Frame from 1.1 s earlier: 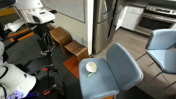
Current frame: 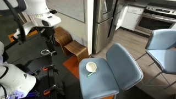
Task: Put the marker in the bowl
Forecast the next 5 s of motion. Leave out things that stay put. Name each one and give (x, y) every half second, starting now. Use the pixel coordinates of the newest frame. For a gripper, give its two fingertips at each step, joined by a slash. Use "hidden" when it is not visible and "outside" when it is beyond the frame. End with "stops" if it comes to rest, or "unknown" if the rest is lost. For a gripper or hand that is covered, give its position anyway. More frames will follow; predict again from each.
gripper: (57, 54)/(56, 46) (71, 62)/(67, 55) (76, 68)/(72, 62) (83, 75)/(79, 69) (86, 76)/(81, 71) (86, 76)/(81, 71) (89, 78)/(84, 73) (91, 78)/(86, 74) (89, 77)/(88, 76) (92, 81)/(91, 80) (95, 80)/(94, 79)

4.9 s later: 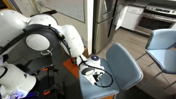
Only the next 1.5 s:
gripper: (95, 81)/(94, 80) (93, 74)/(91, 73) (90, 70)/(89, 69) (91, 71)/(88, 69)

